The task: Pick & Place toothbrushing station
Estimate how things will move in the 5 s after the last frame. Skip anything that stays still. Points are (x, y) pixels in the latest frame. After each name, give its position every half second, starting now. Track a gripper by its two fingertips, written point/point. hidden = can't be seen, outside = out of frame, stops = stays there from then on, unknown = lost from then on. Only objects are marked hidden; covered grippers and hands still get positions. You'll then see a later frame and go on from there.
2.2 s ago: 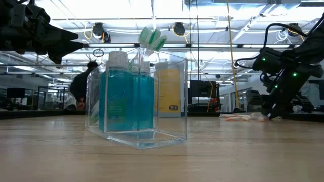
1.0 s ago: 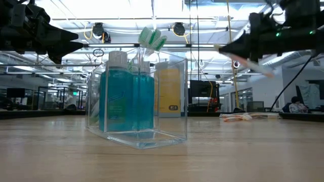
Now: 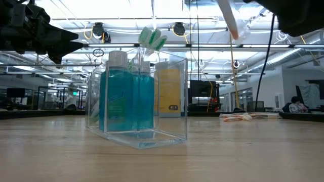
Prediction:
wrapped orange and white toothbrush: (225, 8) (180, 9) (148, 13) (137, 19) (126, 25) (115, 39) (114, 53) stops
robot's right gripper: outside outside outside outside outside outside outside (182, 19)/(181, 23) (217, 69)/(223, 70) (240, 93)/(251, 93) (239, 105)/(250, 105)

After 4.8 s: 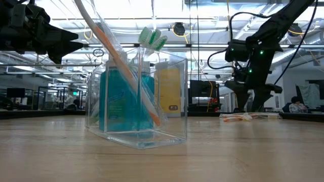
orange and white toothbrush: (237, 118) (237, 118) (237, 118) (244, 118) (253, 119) (257, 119) (261, 119) (267, 118) (260, 110) (232, 91) (216, 68)
robot's right gripper: (240, 100)/(251, 100) (239, 110)/(250, 110) (239, 109)/(247, 108) (234, 107)/(238, 107) (234, 106)/(237, 107) (238, 109)/(245, 108) (246, 110)/(250, 109) (244, 109)/(246, 109) (234, 94)/(236, 94) (212, 68)/(213, 69) (193, 37)/(193, 39)

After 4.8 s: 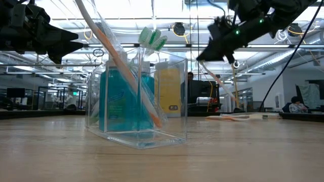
orange and white toothbrush: (217, 80) (214, 51) (210, 22) (190, 7) (156, 21) (147, 44) (148, 57) (148, 60) (148, 66) (148, 71) (148, 74)
robot's right gripper: (199, 52)/(200, 53) (193, 15)/(193, 18) outside outside outside outside outside/(132, 3) outside/(132, 4) outside/(132, 4) (175, 4)/(174, 10) (220, 67)/(223, 67)

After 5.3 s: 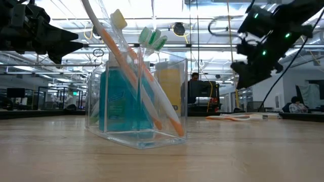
wrapped orange and white toothbrush: (250, 116) (250, 116) (250, 116) (246, 116) (238, 116) (230, 117) (227, 117) (226, 117) (223, 116) stops
robot's right gripper: (240, 80)/(247, 78) (247, 97)/(255, 96) (245, 103)/(252, 103) (230, 98)/(236, 99) (230, 105)/(236, 105) (210, 99)/(212, 103) (223, 91)/(225, 97) (257, 98)/(262, 99) (250, 108)/(255, 105) (218, 90)/(224, 90) (233, 97)/(241, 98)

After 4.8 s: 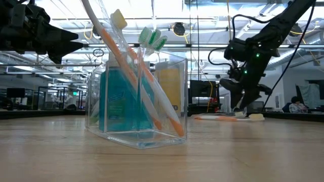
wrapped orange and white toothbrush: (221, 117) (220, 116) (216, 116) (212, 115) (207, 112) (197, 99) (197, 68) (212, 28) (221, 6) (182, 7) (139, 29)
robot's right gripper: (234, 97)/(241, 98) (239, 102)/(247, 102) (234, 104)/(242, 106) (228, 106)/(235, 108) (227, 104)/(228, 105) (208, 81)/(208, 81) (200, 35)/(200, 35) outside outside outside outside

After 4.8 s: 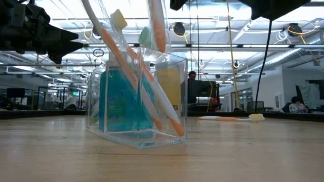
wrapped orange and white toothbrush: (157, 13) (112, 53) (67, 94) (23, 134) stops
orange and white toothbrush: (231, 118) (231, 118) (231, 118) (231, 118) (231, 118) (231, 118) (230, 119) (260, 121) (260, 121) (259, 121) (256, 117)
robot's right gripper: outside outside outside (205, 56)/(206, 56) (232, 101)/(234, 98) (210, 103)/(214, 105) (198, 105)/(199, 110) (257, 98)/(255, 106) (227, 90)/(228, 90) (219, 112)/(221, 109) (220, 112)/(221, 111)

